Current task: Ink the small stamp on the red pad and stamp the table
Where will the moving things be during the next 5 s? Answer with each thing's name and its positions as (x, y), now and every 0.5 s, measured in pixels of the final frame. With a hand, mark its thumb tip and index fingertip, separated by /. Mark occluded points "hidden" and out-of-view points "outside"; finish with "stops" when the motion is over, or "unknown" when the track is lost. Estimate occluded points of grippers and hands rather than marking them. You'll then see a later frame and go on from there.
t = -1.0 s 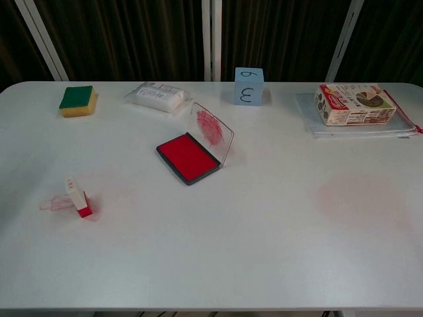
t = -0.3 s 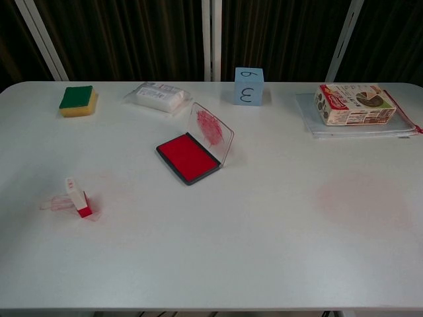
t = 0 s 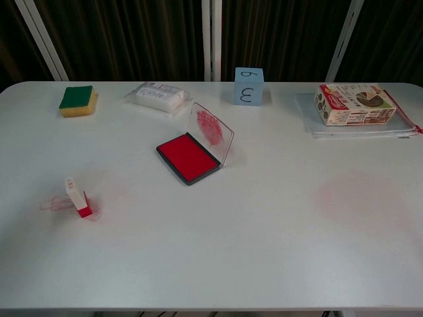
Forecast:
small white and red stamp: (79, 198) (79, 198) (79, 198) (79, 198) (79, 197) (78, 196) (86, 182) (103, 151) (156, 128) (185, 138) (191, 147)
robot hand: outside (7, 176)/(53, 124) (51, 202)/(92, 163) (64, 206)/(91, 181) (72, 203)/(86, 189) (75, 201)/(81, 191) (84, 186)/(88, 176) (104, 154)/(107, 142) (159, 129)/(161, 118) (189, 139)/(190, 128) (196, 149)/(197, 138)

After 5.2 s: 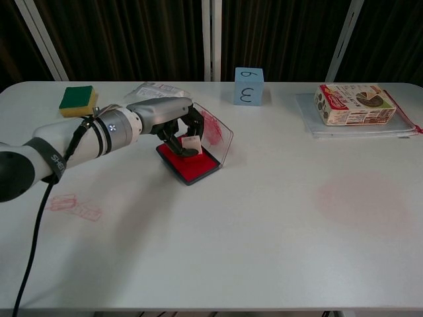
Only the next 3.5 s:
small white and red stamp: (192, 149) (192, 142) (112, 136) (42, 174) (45, 197) stops
robot hand: (197, 152)/(198, 141) (196, 143)/(198, 132) (116, 136)/(118, 125) (45, 175)/(46, 164) (47, 199)/(48, 188) (46, 200)/(54, 185) (43, 201)/(59, 178) outside

